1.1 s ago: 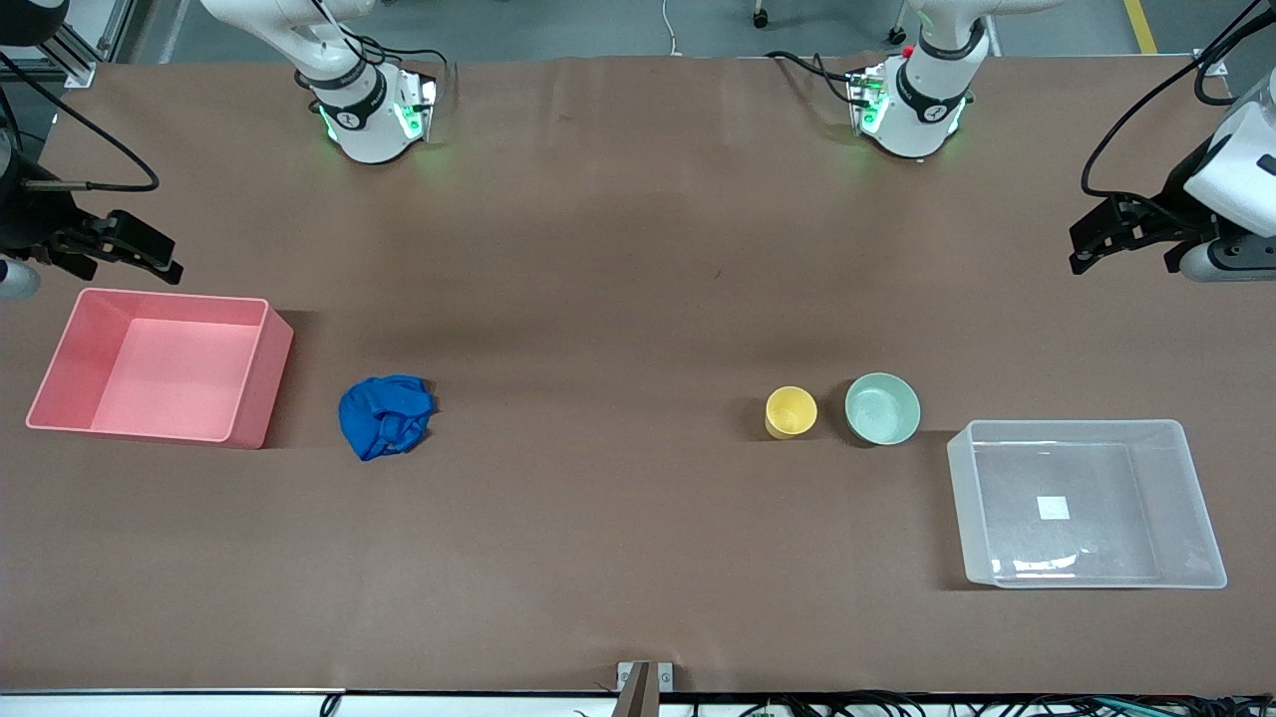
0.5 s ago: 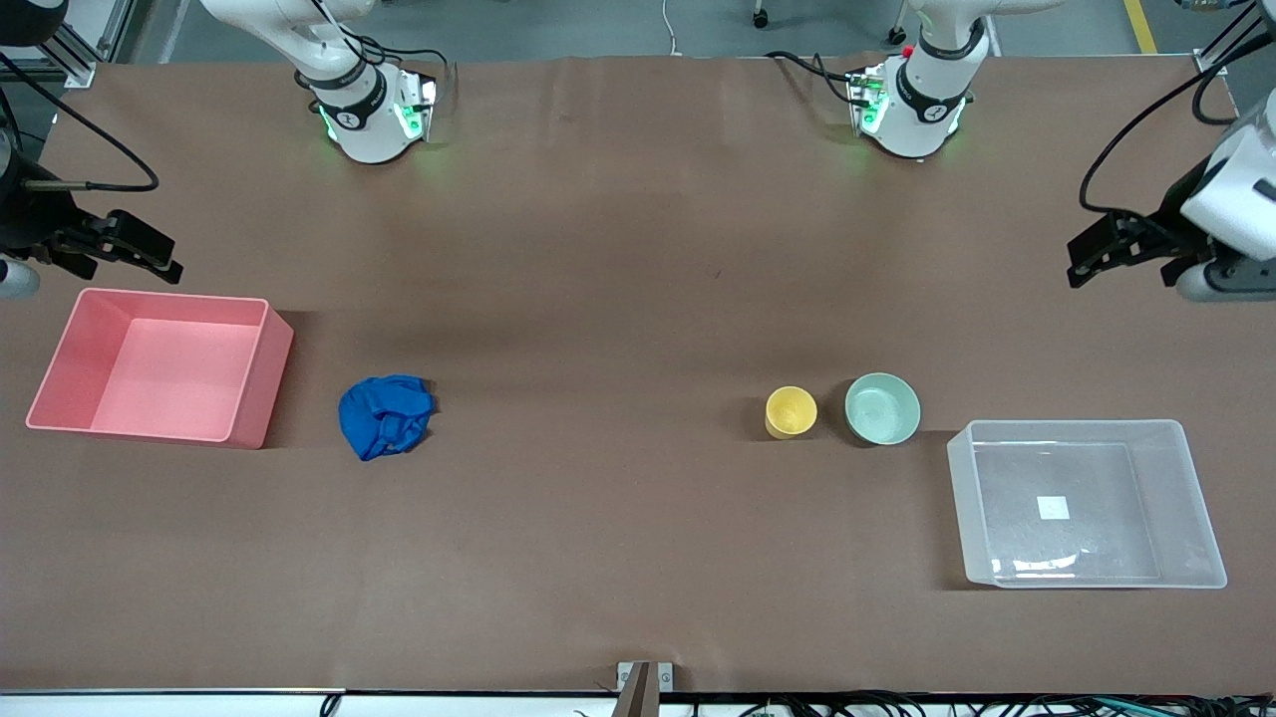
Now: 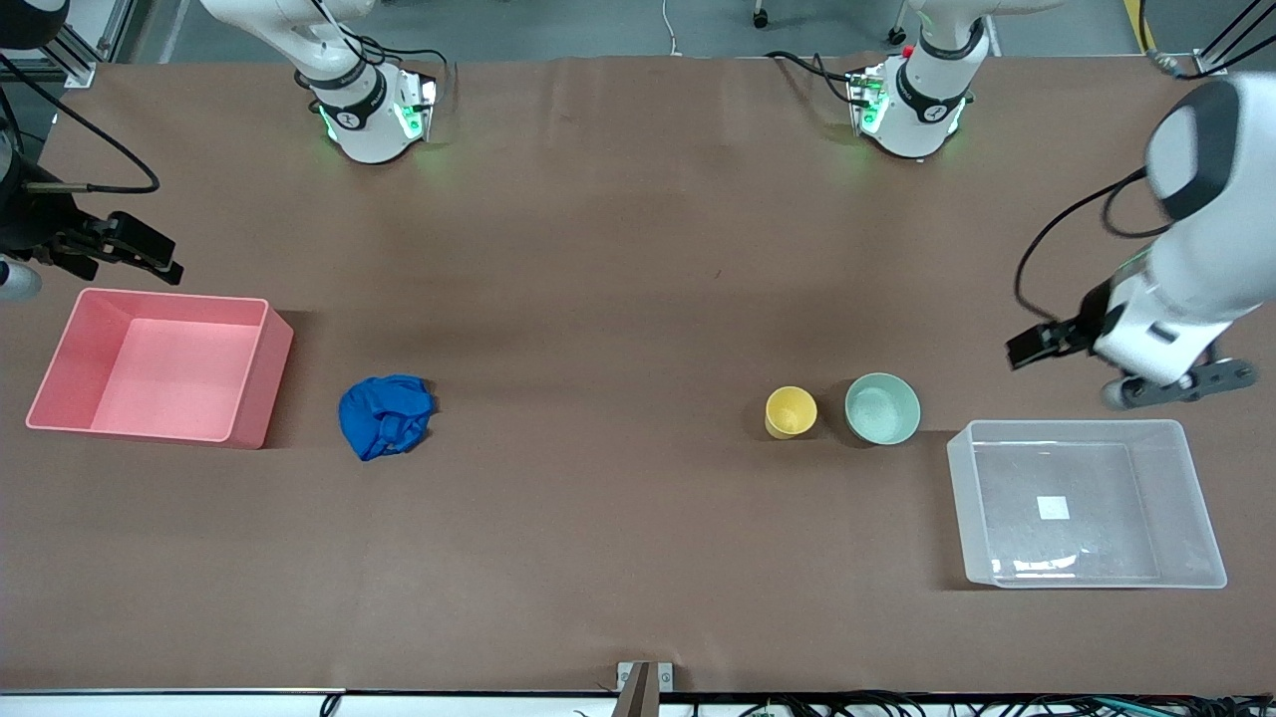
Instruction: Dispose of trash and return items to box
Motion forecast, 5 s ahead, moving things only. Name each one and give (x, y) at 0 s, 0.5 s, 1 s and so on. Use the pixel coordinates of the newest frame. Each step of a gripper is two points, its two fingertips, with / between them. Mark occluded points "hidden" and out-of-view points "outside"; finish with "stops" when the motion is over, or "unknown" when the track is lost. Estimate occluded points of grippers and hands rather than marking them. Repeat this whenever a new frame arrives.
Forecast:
crumpled blue cloth: (387, 416) (387, 416) (387, 416) (387, 416) (384, 417) (380, 418) (375, 418) (356, 413) (275, 392) (197, 376) (194, 371)
pale green bowl: (881, 408) (881, 408) (881, 408) (881, 410) (929, 432) (991, 460) (1042, 485) (1027, 490) stops
robot's left gripper: (1016, 360)/(1085, 348) (917, 400)/(966, 376) (888, 405)/(927, 383) (897, 399)/(905, 394) (931, 426)/(933, 425) (1060, 457)/(1062, 457) (1074, 487)/(1076, 487) (1062, 492)/(1075, 492) (1055, 487)/(1112, 481) (924, 439)/(982, 421) (813, 419)/(861, 396)
robot's right gripper: (98, 273)/(176, 277) (160, 318)/(230, 319) (269, 373)/(330, 371) (336, 394)/(389, 390) (355, 402)/(401, 396) (375, 397)/(392, 394) (382, 396)/(383, 395) (361, 396)/(362, 396) (282, 377)/(284, 376) (195, 354)/(197, 354) (165, 358)/(167, 358)

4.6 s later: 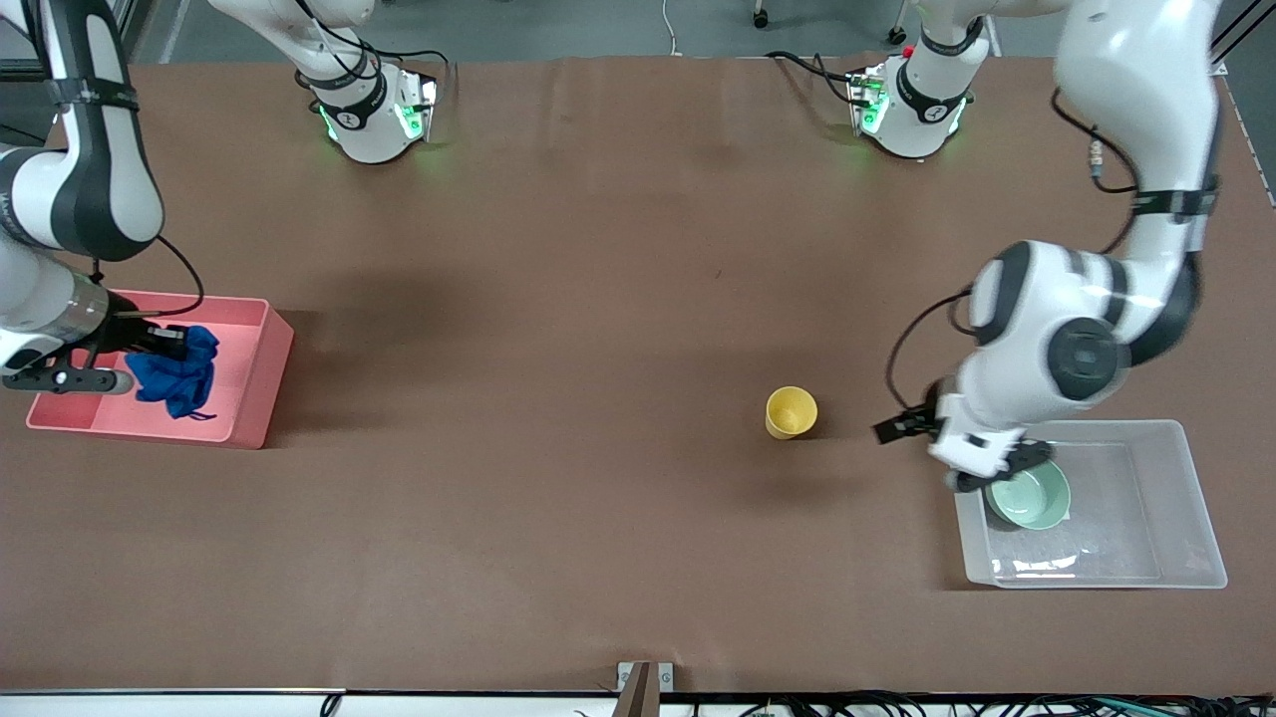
crumpled blue cloth: (175, 372) (202, 371) stops
yellow cup: (790, 412) (790, 412) (788, 412) (823, 432) (955, 455) (1004, 464) (1020, 468) (1035, 473) stops
robot's left gripper: (884, 433)/(939, 412) (800, 413)/(845, 391) (796, 412)/(814, 402) (825, 426)/(827, 425) (981, 455)/(983, 454) (1090, 462)/(1092, 462) (1070, 473)/(1073, 472) (1056, 476)/(1076, 475) (1088, 485)/(1155, 484) (1109, 416)/(1191, 420) (1079, 307)/(1164, 308)
robot's right gripper: (179, 353)/(181, 353) (168, 353)/(175, 353) (142, 352)/(189, 351) (89, 357)/(159, 353) (117, 298)/(194, 296) (43, 240)/(133, 239) (59, 238)/(146, 236) stops

